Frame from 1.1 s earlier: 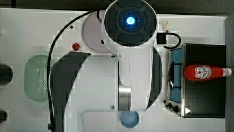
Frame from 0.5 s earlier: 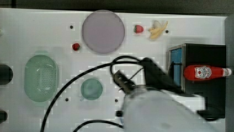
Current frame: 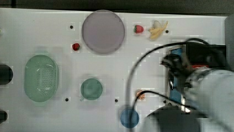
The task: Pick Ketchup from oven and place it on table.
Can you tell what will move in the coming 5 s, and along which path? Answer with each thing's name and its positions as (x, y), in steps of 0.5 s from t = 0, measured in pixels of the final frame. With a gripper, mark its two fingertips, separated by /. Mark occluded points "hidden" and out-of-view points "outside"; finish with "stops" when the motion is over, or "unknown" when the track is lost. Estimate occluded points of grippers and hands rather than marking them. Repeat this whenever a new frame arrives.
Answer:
red ketchup bottle: (207, 73) (207, 73) (206, 73) (206, 73) (209, 73) (215, 71) (215, 62) (197, 55) hidden hidden (129, 61)
gripper: (180, 87)/(167, 64) (216, 94)/(212, 71) (224, 89)/(221, 68) (199, 83)/(198, 65) (200, 81)/(200, 65) (206, 81)/(206, 68) (210, 75)/(207, 61) (188, 62)/(181, 45) (139, 62)/(127, 50) (122, 74)/(112, 67) (128, 79)/(119, 71)

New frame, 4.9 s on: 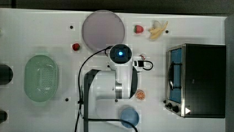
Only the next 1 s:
gripper: (126, 78)/(117, 70) (132, 80)/(121, 70) (129, 85)/(117, 74)

